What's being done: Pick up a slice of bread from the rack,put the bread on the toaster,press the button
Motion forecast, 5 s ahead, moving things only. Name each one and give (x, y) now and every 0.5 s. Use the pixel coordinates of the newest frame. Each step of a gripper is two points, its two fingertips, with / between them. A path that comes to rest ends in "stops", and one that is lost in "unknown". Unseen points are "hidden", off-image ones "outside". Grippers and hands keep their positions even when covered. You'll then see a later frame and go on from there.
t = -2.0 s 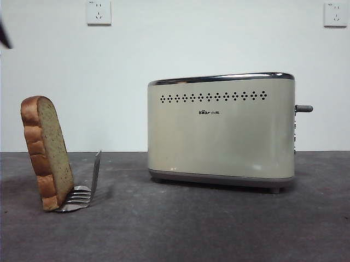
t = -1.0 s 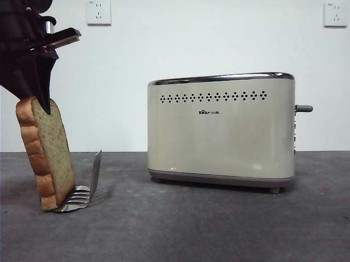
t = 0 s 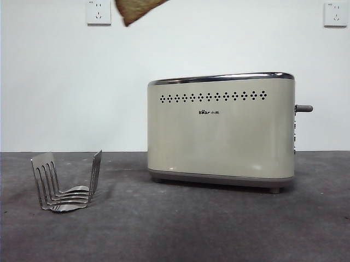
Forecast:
slice of bread: (137, 0) (194, 29) (212, 25) (216, 46) (213, 56) (216, 84) stops
left gripper: outside outside outside (209, 22)/(213, 17) (208, 32)/(211, 28) (215, 60)/(218, 55) (217, 67)/(223, 59) outside outside outside outside
right gripper: outside outside outside outside outside outside outside outside (317, 61)/(316, 59) (304, 92)/(303, 90) (302, 104)/(301, 102)

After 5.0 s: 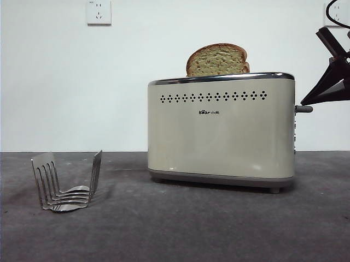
slice of bread: (218, 86) (218, 99) (218, 110) (218, 113) (218, 115) (218, 114) (218, 94) (218, 88) stops
grey toaster lever: (304, 109) (304, 122) (304, 135) (304, 139) (304, 142) (304, 140) (304, 117) (304, 111) stops
right gripper: (302, 105)/(301, 103) (302, 117)/(300, 115) (303, 131)/(301, 129) (303, 136)/(302, 133) (303, 138)/(302, 136) (308, 137)/(306, 135) (316, 74)/(315, 72) outside outside outside outside

